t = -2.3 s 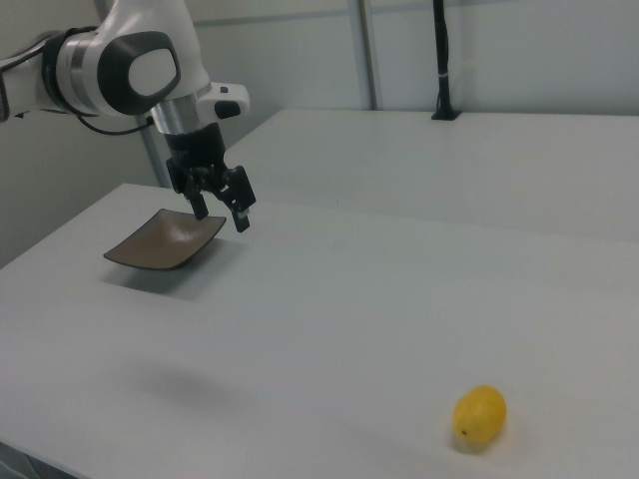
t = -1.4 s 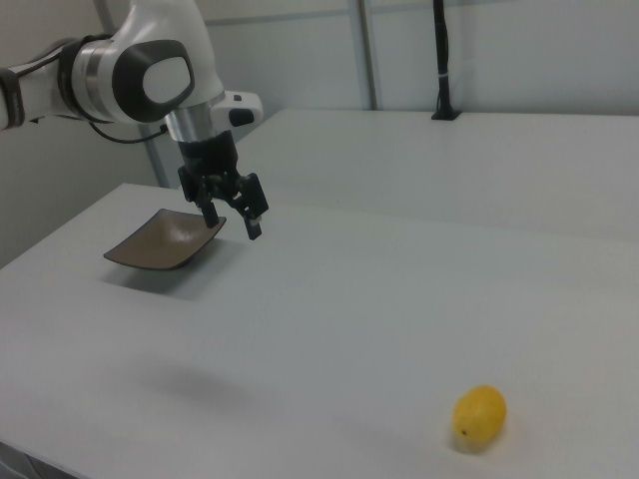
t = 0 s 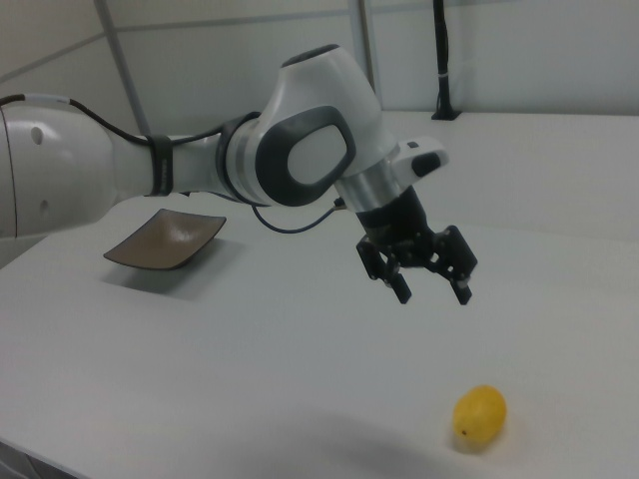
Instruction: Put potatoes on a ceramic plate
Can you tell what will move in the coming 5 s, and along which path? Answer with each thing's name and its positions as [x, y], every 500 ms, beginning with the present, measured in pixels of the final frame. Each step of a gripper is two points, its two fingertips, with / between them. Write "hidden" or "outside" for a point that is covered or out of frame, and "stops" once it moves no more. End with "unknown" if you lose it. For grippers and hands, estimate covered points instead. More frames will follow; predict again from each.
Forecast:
yellow potato: [479, 415] [479, 415] [479, 415] [479, 415] [479, 415] [479, 415] [480, 415] [480, 415] [475, 401] [469, 385] [453, 365]
gripper: [465, 299]/[411, 299] [518, 341]/[457, 339] [551, 374]/[489, 370] [554, 392]/[493, 388] [536, 389]/[478, 385] [520, 395]/[463, 391] [512, 408]/[456, 402] [505, 414]/[458, 408] [501, 415]/[463, 411] [501, 411]/[464, 407] [470, 365]/[436, 358]

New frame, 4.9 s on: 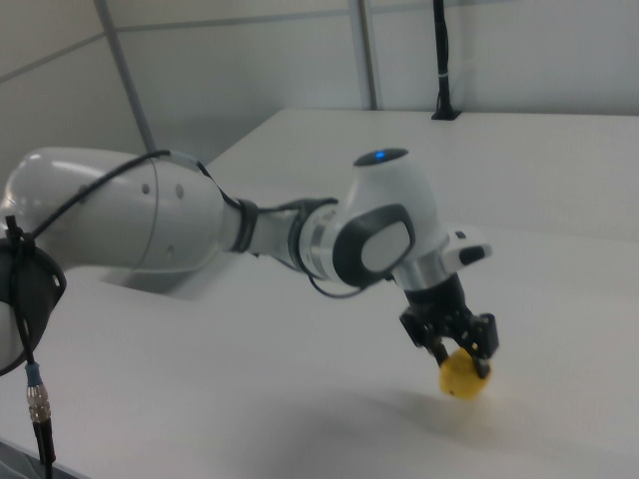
yellow potato: [464, 372] [383, 323] [299, 282] [215, 242] [165, 221] [164, 228] [164, 236] [163, 241] stops
gripper: [484, 374]/[450, 368] [402, 329]/[373, 318] [294, 272]/[272, 261] [203, 239]/[184, 227] [160, 221]/[141, 208] [157, 220]/[140, 207] [172, 236]/[154, 221] [174, 233]/[150, 214] [180, 226]/[153, 210] [194, 247]/[161, 241] [212, 236]/[175, 231]

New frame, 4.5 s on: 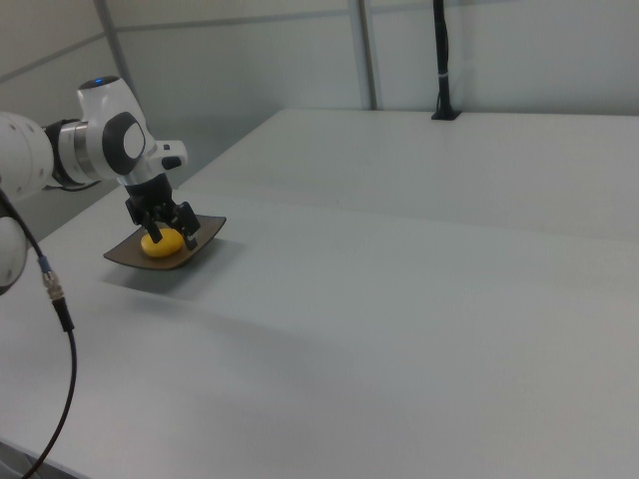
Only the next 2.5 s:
gripper: [193, 247]/[161, 240] [210, 238]/[174, 234] [238, 234]/[201, 223] [263, 252]/[224, 239] [263, 247]/[224, 235] [265, 246]/[226, 233]

